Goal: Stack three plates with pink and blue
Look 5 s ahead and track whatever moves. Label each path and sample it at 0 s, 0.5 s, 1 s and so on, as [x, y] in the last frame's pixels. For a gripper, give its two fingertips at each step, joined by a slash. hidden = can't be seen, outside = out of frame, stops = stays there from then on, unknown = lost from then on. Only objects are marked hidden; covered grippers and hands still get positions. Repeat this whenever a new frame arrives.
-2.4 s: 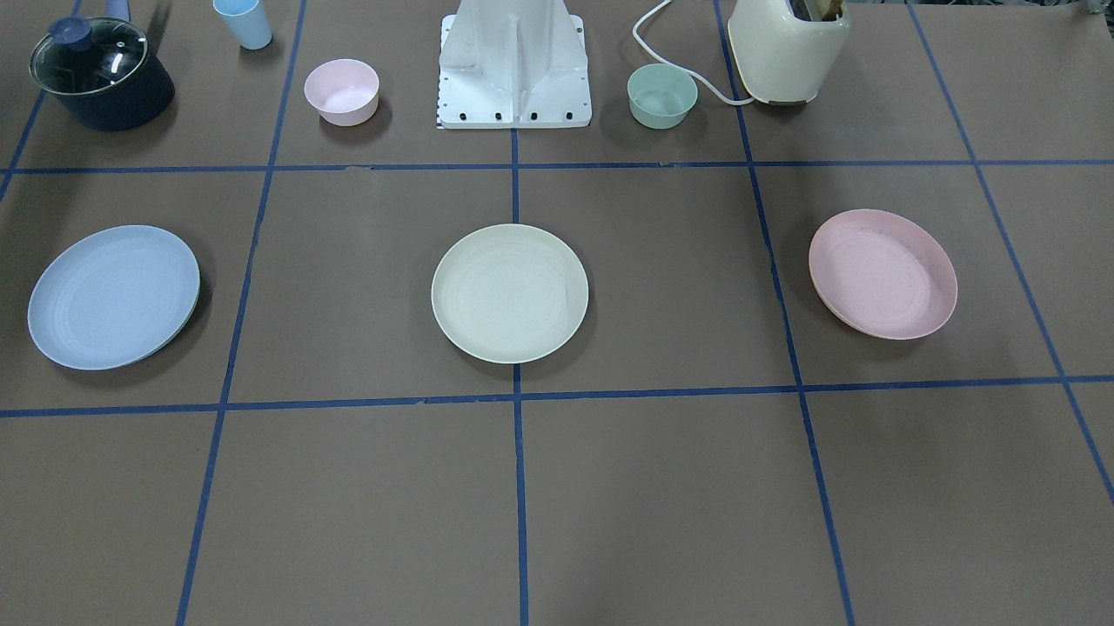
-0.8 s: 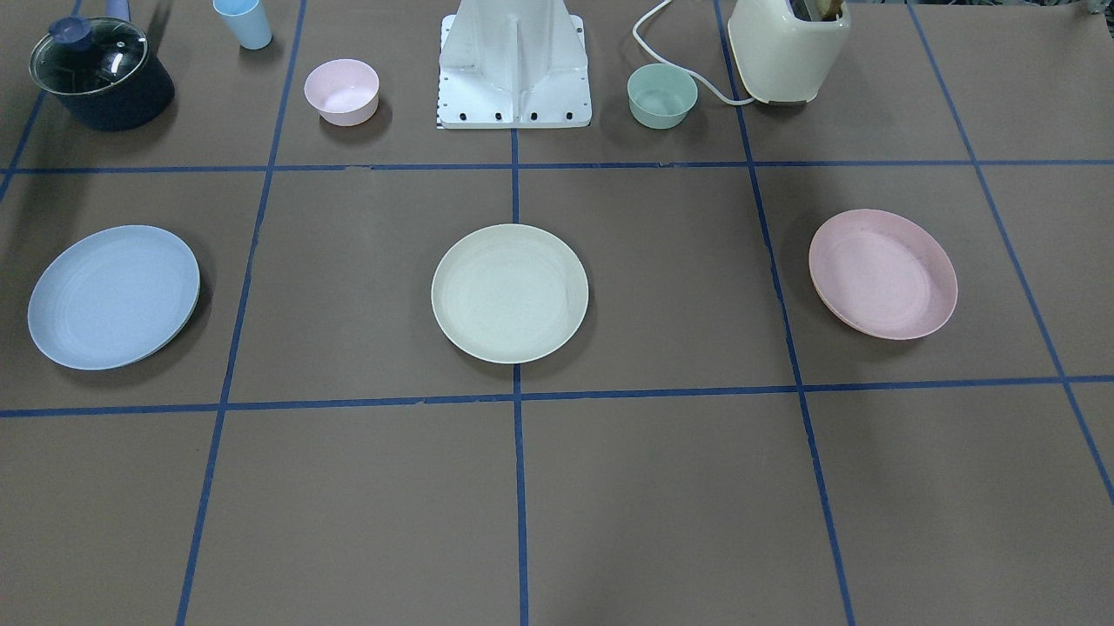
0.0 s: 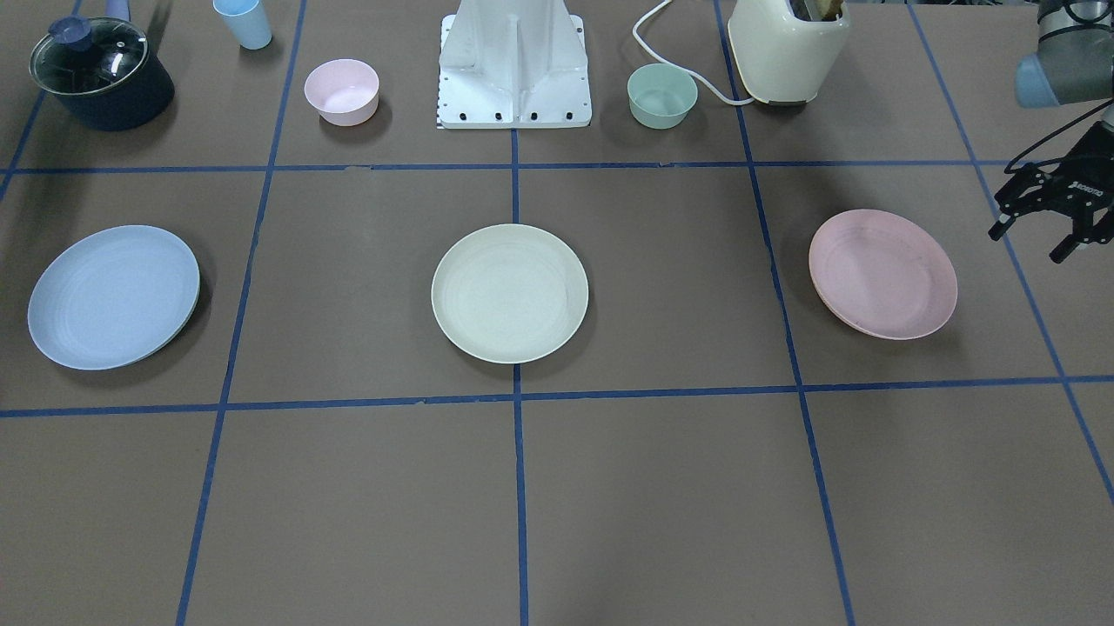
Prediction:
pink plate: [883, 273] [883, 273] [878, 270] [863, 262] [845, 254] [822, 251] [708, 253] [591, 268] [513, 278] [506, 278] [503, 280]
robot's left gripper: [1050, 262]/[993, 240] [979, 270]/[934, 258] [969, 277]/[940, 271] [944, 277]/[941, 277] [921, 263]/[918, 262] [900, 268]/[898, 267] [789, 268]/[787, 267] [625, 275]/[622, 274] [591, 275]/[589, 274] [583, 269]/[581, 269] [588, 274]/[576, 272]

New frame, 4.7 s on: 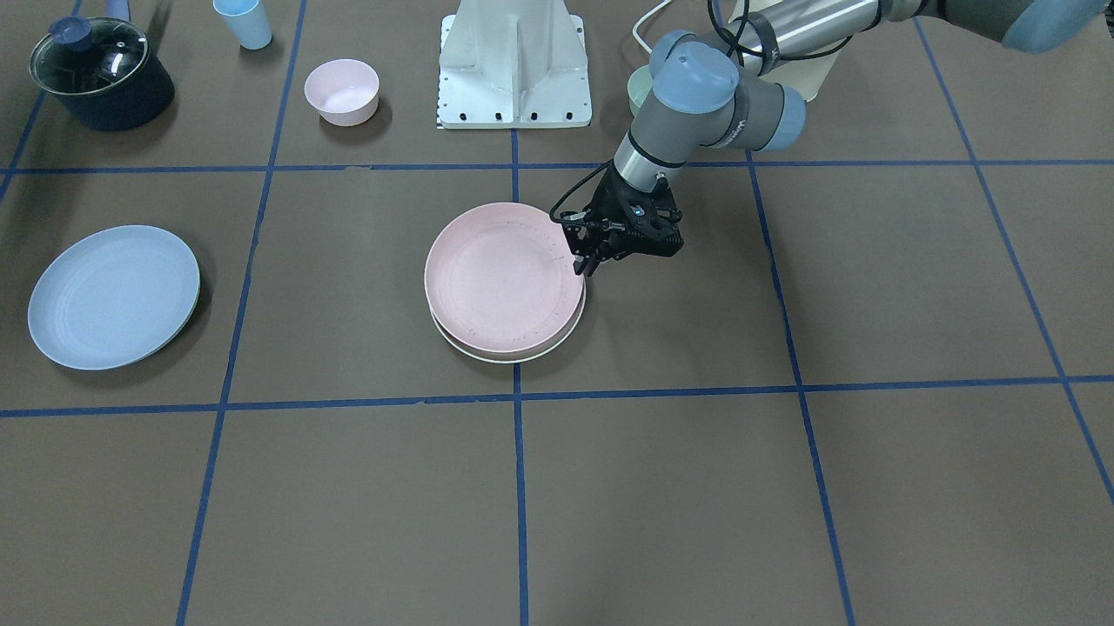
light blue plate: [113, 297] [113, 297] [113, 297] [113, 297] [104, 297] [118, 300] [140, 303] [216, 297] [350, 283] [484, 269] [495, 270]
robot's left gripper: [584, 270]/[579, 269] [593, 275]/[575, 272] [659, 268]/[603, 253] [706, 249]/[643, 228] [706, 247]/[644, 227] [705, 248]/[643, 228] [708, 251]/[645, 231] [741, 262]/[676, 240] [916, 295]/[838, 270] [1109, 300]/[1014, 272] outside/[1030, 273]
robot's right gripper: outside outside outside [31, 293]/outside [39, 302]/outside [41, 307]/[23, 311] [45, 307]/[41, 308] [114, 335]/[111, 336] [266, 342]/[264, 343] [407, 275]/[404, 276] [439, 253]/[436, 254]

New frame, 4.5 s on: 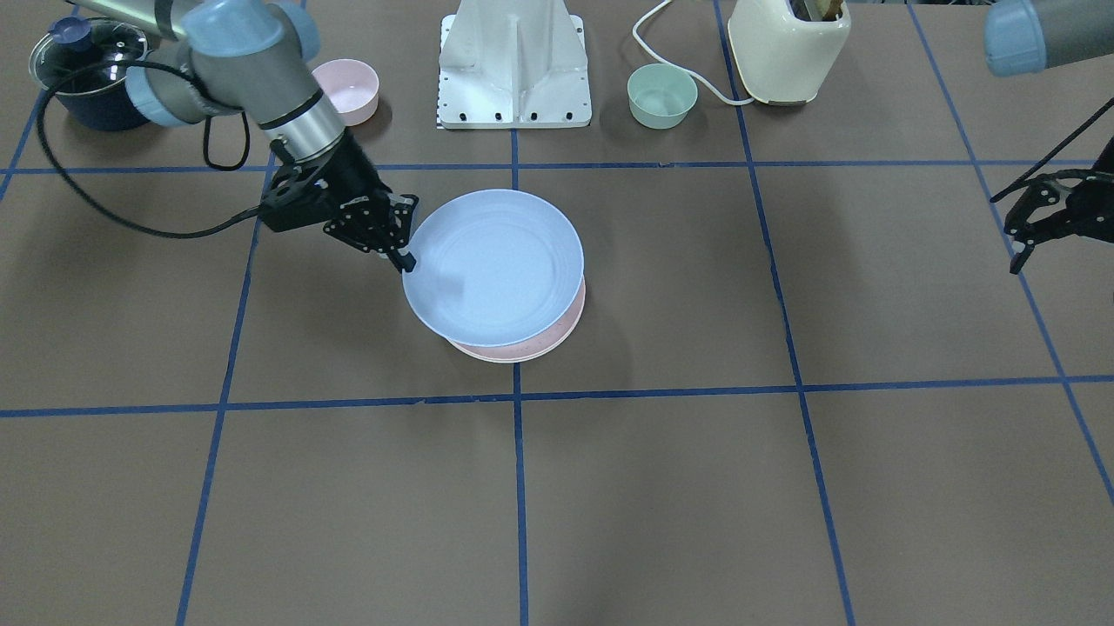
light blue plate: [493, 268] [496, 270] [499, 272] [501, 277] [503, 282] stops
robot's left gripper: [1111, 300]/[1017, 271] outside/[1030, 273] outside/[1030, 273] outside/[1030, 272] outside/[1035, 265] outside outside outside outside outside outside
robot's right gripper: [412, 272]/[409, 272] [439, 253]/[436, 254] [428, 262]/[424, 262] [445, 267]/[418, 268] [416, 291]/[348, 291] [204, 337]/[112, 349] outside outside outside stops

